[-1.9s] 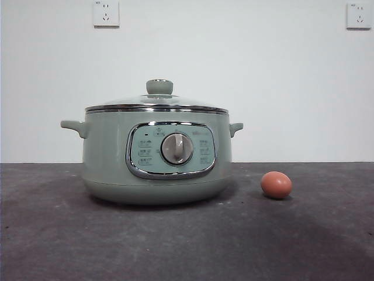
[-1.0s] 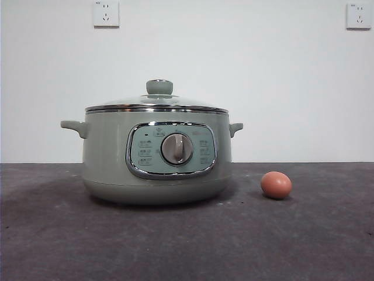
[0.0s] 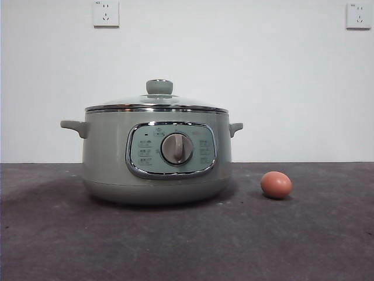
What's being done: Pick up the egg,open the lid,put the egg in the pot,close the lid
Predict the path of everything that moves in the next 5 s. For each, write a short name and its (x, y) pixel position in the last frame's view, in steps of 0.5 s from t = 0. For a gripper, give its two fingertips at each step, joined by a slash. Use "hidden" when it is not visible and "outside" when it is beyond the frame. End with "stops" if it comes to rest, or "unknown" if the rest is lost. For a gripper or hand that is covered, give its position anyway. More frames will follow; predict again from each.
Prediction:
glass lid with green knob: (157, 100) (157, 100) (157, 100) (157, 100) (157, 100) (157, 80) (114, 27) (75, 0) hidden hidden hidden
left gripper: outside (104, 15)/(131, 1) (136, 80)/(169, 68) (145, 95)/(177, 88) (147, 93)/(174, 90) (147, 67)/(174, 64) outside outside outside outside outside
right gripper: outside outside outside outside outside outside (309, 51)/(358, 79) (273, 114)/(319, 127) (261, 161)/(306, 167) (264, 186)/(297, 188) (269, 190)/(294, 190)

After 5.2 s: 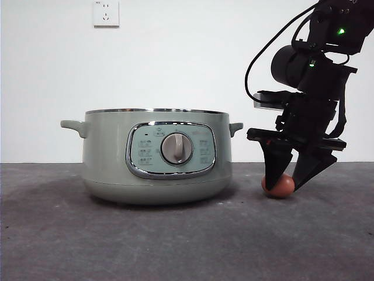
brown egg: (278, 185) (252, 116) (212, 40) hidden hidden hidden hidden hidden hidden hidden hidden
glass lid with green knob: hidden hidden hidden hidden hidden hidden hidden (79, 5) (132, 47) (155, 86) (158, 99)
left gripper: outside outside outside outside outside outside outside outside (131, 38)/(160, 32) (146, 72)/(172, 70) (149, 89)/(175, 87)
right gripper: (268, 190)/(293, 190) (242, 119)/(266, 122) (191, 58)/(212, 64) (149, 130)/(170, 133) (148, 153)/(172, 156) outside outside outside outside outside outside

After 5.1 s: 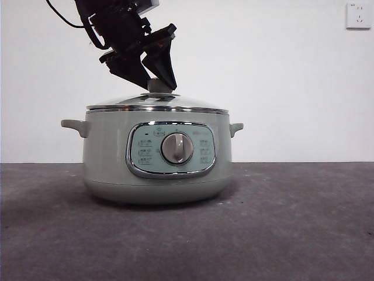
left gripper: (150, 90)/(175, 88) (150, 91)/(176, 89) (151, 91)/(177, 88) (151, 92)/(176, 89) (149, 93)/(177, 88) (147, 93)/(180, 81) outside outside outside outside outside

